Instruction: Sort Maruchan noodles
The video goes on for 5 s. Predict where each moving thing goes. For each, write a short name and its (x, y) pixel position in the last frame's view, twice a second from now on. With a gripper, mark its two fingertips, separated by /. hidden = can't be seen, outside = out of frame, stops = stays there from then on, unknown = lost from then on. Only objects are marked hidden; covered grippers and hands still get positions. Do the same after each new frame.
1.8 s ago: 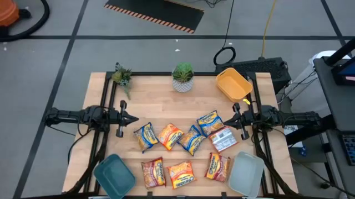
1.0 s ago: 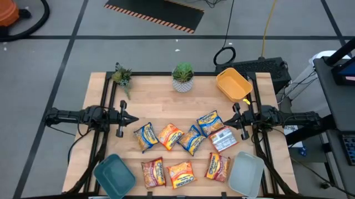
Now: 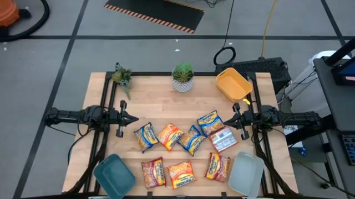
robot's right gripper: (223, 125)/(223, 125) (223, 125)/(223, 125) (223, 125)/(223, 125) (223, 125)/(223, 125) (223, 125)/(223, 125) (223, 125)/(223, 125) (223, 125)/(223, 125) (223, 124)/(223, 124) (227, 119)/(227, 119) (220, 121)/(220, 121) (212, 122)/(212, 122)

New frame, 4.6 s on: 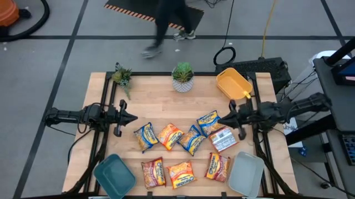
blue Maruchan noodle packet: (211, 123) (211, 123) (211, 123) (211, 123) (211, 123) (211, 123) (211, 123) (209, 122) (208, 119) (206, 116) (204, 113)
robot's left gripper: (138, 118)/(138, 119) (138, 118)/(138, 118) (138, 118)/(138, 118) (138, 118)/(138, 118) (138, 118)/(138, 118) (138, 118)/(138, 118) (138, 118)/(138, 118) (138, 118)/(138, 118) (138, 114)/(138, 115) (137, 110)/(137, 110) (136, 105)/(136, 105)
robot's right gripper: (216, 122)/(216, 122) (213, 120)/(213, 119) (212, 117)/(214, 110) (210, 123)/(213, 114) (213, 125)/(216, 116) (218, 127)/(222, 119) (221, 129)/(224, 121) (221, 126)/(222, 121) (220, 123)/(221, 121) (217, 118)/(217, 118) (211, 105)/(211, 105)

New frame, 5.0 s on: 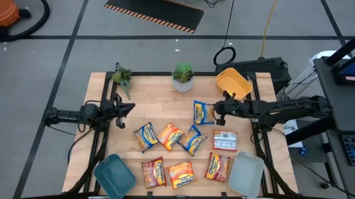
blue Maruchan noodle packet: (204, 113) (198, 108) (196, 110) (194, 115) (194, 117) (194, 117) (194, 117) (195, 119) (195, 119) (193, 121) (191, 123)
robot's left gripper: (136, 105)/(136, 105) (140, 106)/(140, 112) (156, 113)/(157, 122) (175, 114)/(177, 127) (185, 112)/(189, 129) (192, 112)/(197, 127) (194, 114)/(197, 124) (195, 119)/(196, 123) (194, 120)/(195, 125) (192, 119)/(192, 123) (189, 121)/(189, 125)
robot's right gripper: (211, 105)/(211, 105) (206, 99)/(206, 99) (205, 100)/(205, 100) (202, 108)/(202, 108) (202, 108)/(202, 108) (202, 108)/(202, 108) (202, 108)/(202, 108) (202, 109)/(202, 108) (209, 107)/(213, 102) (198, 124)/(200, 116) (189, 129)/(191, 120)

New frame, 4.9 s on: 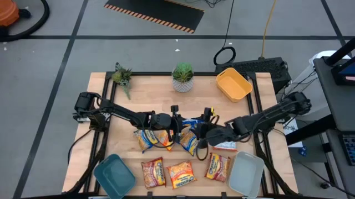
blue Maruchan noodle packet: (191, 123) (190, 122) (190, 123) (190, 123) (190, 123) (193, 121) (201, 116) (207, 119) (218, 135) (240, 155) (254, 163)
robot's left gripper: (189, 120)/(190, 125) (189, 121)/(189, 125) (189, 121)/(189, 125) (189, 121)/(189, 125) (190, 118)/(190, 126) (189, 114)/(191, 127) (183, 112)/(185, 125) (180, 113)/(182, 126) (179, 116)/(181, 128) stops
robot's right gripper: (189, 128)/(191, 118) (190, 126)/(191, 117) (191, 125)/(192, 118) (191, 125)/(191, 121) (191, 124)/(191, 120) (196, 121)/(197, 118) (204, 117)/(205, 113) (212, 116)/(213, 112) (223, 137)/(224, 134) (243, 155)/(244, 151) (256, 163)/(257, 159)

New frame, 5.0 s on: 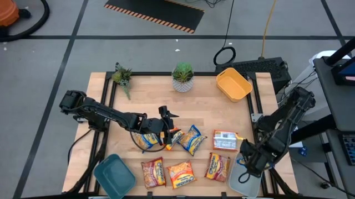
robot's left gripper: (179, 116)/(181, 129) (180, 116)/(182, 129) (181, 116)/(183, 129) (180, 126)/(179, 139) (176, 131)/(175, 144) stops
robot's right gripper: (256, 163)/(257, 159) (258, 163)/(260, 158) (255, 158)/(257, 153) (238, 142)/(240, 137) (210, 142)/(211, 136) (210, 136)/(212, 131) (209, 139)/(210, 133) (208, 140)/(208, 133) (206, 140)/(206, 134) (201, 142)/(202, 137) (201, 141)/(201, 138)

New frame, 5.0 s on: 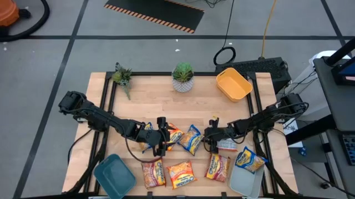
blue Maruchan noodle packet: (191, 140) (191, 140) (191, 137) (191, 136) (192, 133) (192, 130) (193, 130) (193, 130) (194, 130) (194, 126) (187, 120)
robot's left gripper: (176, 129)/(175, 142) (176, 130)/(176, 143) (179, 129)/(179, 142) (185, 124)/(183, 136) (185, 113)/(183, 124) (184, 113)/(182, 125) (185, 117)/(183, 128) (189, 122)/(185, 132) (188, 125)/(186, 130) (189, 122)/(188, 126) (188, 115)/(188, 119)
robot's right gripper: (201, 141)/(201, 138) (201, 139)/(201, 139) (200, 133)/(200, 133) (199, 132)/(199, 132) (197, 130)/(197, 130) (195, 125)/(195, 125) (195, 126)/(195, 126) (195, 126)/(195, 126) (195, 123)/(195, 123) (202, 112)/(203, 109) (206, 114)/(208, 108)

